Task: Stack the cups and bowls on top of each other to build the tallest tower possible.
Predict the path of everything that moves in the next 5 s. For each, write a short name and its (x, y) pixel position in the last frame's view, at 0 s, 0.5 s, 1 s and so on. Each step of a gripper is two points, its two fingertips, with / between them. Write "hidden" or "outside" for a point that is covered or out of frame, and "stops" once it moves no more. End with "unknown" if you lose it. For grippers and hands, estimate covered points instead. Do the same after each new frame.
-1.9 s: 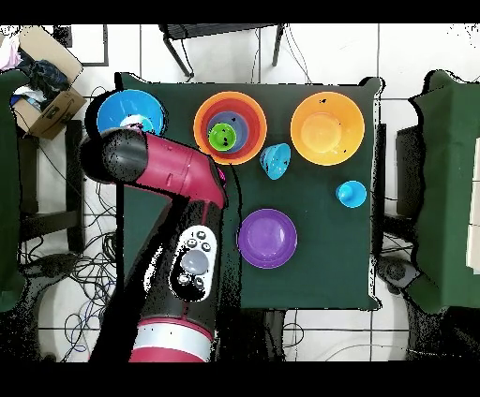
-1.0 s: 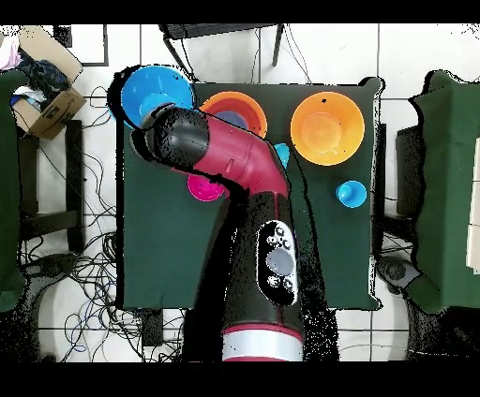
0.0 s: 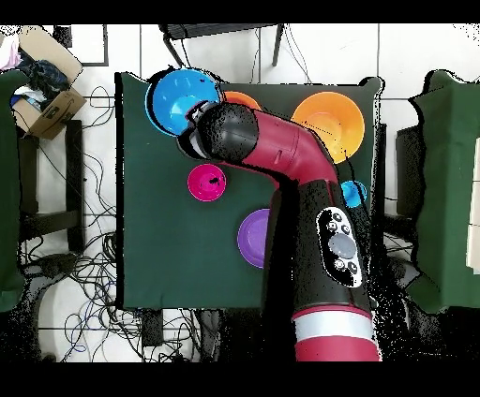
blue bowl: (187, 103) (188, 97) (188, 92) (195, 91) (205, 92) (210, 93) (217, 91) (221, 89) stops
gripper: (211, 124)/(211, 124) (217, 115)/(217, 115) (216, 111)/(216, 111) (223, 108)/(223, 108) (234, 109)/(234, 109) (238, 109)/(238, 109) (246, 106)/(246, 106) (249, 104)/(249, 104) stops

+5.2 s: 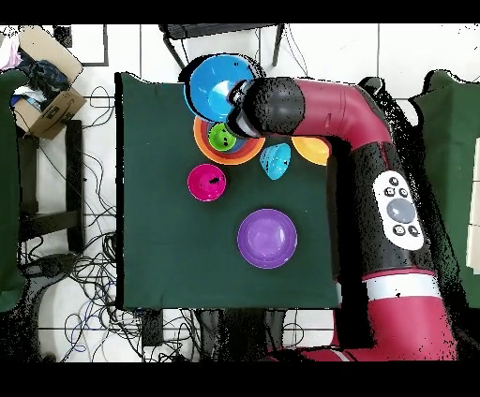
blue bowl: (224, 88) (228, 90) (230, 93) (223, 97) (216, 95) (214, 94) (217, 96) (219, 97) (218, 96) (223, 95) (231, 95)
gripper: (251, 102)/(251, 102) (257, 102)/(257, 102) (257, 107)/(257, 107) (250, 111)/(250, 111) (242, 108)/(242, 108) (241, 107)/(241, 107) (244, 108)/(244, 108) (246, 109)/(246, 109) (244, 108)/(244, 108) (251, 107)/(251, 107) (259, 108)/(259, 108)

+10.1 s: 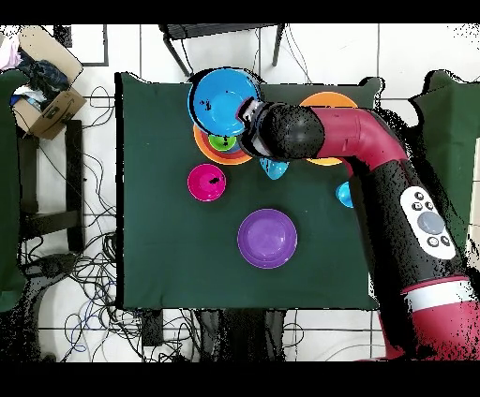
blue bowl: (226, 103) (226, 103) (233, 103) (233, 107) stops
small green cup: (222, 137) (222, 137) (225, 140) (224, 145) stops
gripper: (254, 113)/(254, 113) (254, 113)/(254, 113) (246, 108)/(260, 118) (244, 107)/(258, 117) (243, 106)/(256, 116) (241, 107)/(255, 116) (228, 99)/(243, 108) (226, 89)/(241, 98) (232, 74)/(247, 84) (243, 94)/(257, 103) (253, 104)/(267, 113)

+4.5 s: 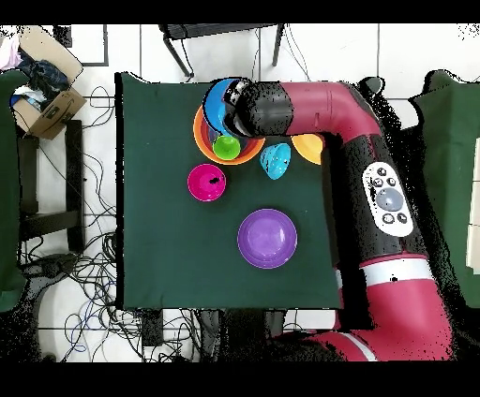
gripper: (242, 93)/(257, 102) (253, 103)/(267, 113) (258, 110)/(271, 120) (249, 114)/(261, 123) (245, 111)/(257, 122) (248, 104)/(260, 115) (249, 98)/(261, 110) (245, 101)/(258, 112) (240, 101)/(253, 112) stops

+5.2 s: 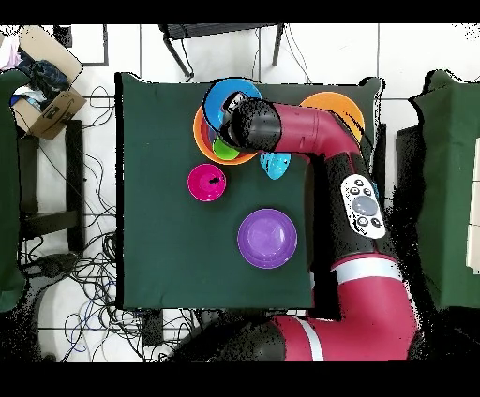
gripper: (240, 102)/(252, 112) (238, 107)/(250, 117) (240, 109)/(251, 119) (245, 108)/(257, 118) (247, 107)/(258, 118) (246, 111)/(257, 122) (245, 115)/(257, 125) (246, 116)/(257, 127) (245, 119)/(256, 129) (250, 124)/(250, 124) (250, 124)/(250, 124)

